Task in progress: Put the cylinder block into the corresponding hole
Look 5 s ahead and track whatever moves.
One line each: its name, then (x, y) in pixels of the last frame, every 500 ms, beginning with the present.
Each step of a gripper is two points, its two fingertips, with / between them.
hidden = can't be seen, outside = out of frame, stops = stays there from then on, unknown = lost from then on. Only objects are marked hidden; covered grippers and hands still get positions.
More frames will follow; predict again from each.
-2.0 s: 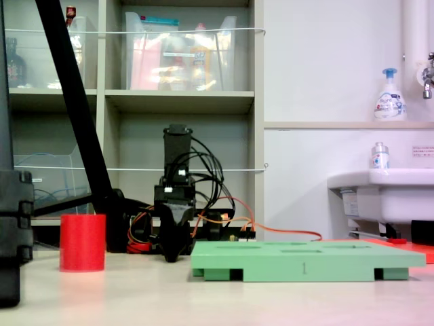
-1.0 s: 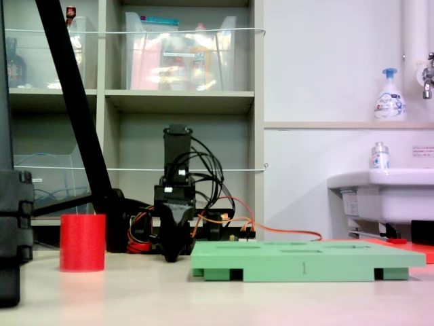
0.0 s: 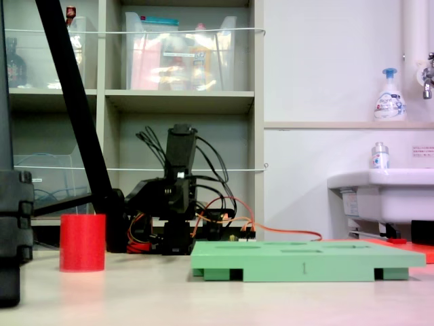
red cylinder block: (83, 242) (83, 242) (83, 242) (83, 242) (81, 243) (79, 243) (77, 243) (83, 244) (84, 244) (87, 245) (97, 236)
black robot gripper: (126, 206)/(122, 205) (130, 213)/(115, 213) (129, 225)/(105, 223) (125, 240)/(91, 236) (118, 242)/(88, 238) (111, 241)/(88, 238) (103, 239)/(87, 237) (111, 242)/(97, 238) (108, 239)/(75, 235) (104, 234)/(72, 232) (113, 228)/(83, 226)

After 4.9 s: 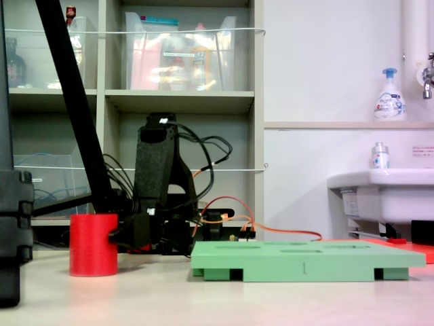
red cylinder block: (94, 245) (110, 201) (152, 171) (215, 176) (227, 206) (234, 220) (239, 231) (240, 240) stops
black robot gripper: (110, 237)/(80, 235) (127, 192)/(95, 193) (172, 164)/(134, 167) (241, 169)/(195, 174) (253, 197)/(206, 199) (260, 212)/(212, 213) (265, 223)/(217, 225) (266, 233)/(209, 234) (259, 195)/(214, 194) (207, 155)/(202, 153) (151, 198)/(146, 197)

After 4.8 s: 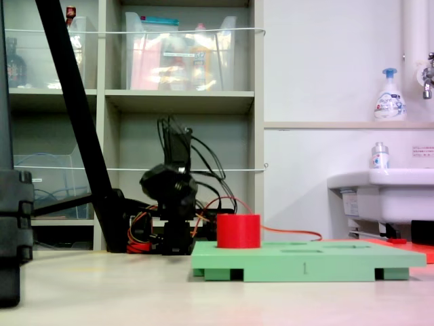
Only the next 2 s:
black robot gripper: (146, 182)/(142, 181) (158, 221)/(154, 221) (170, 261)/(165, 261) stops

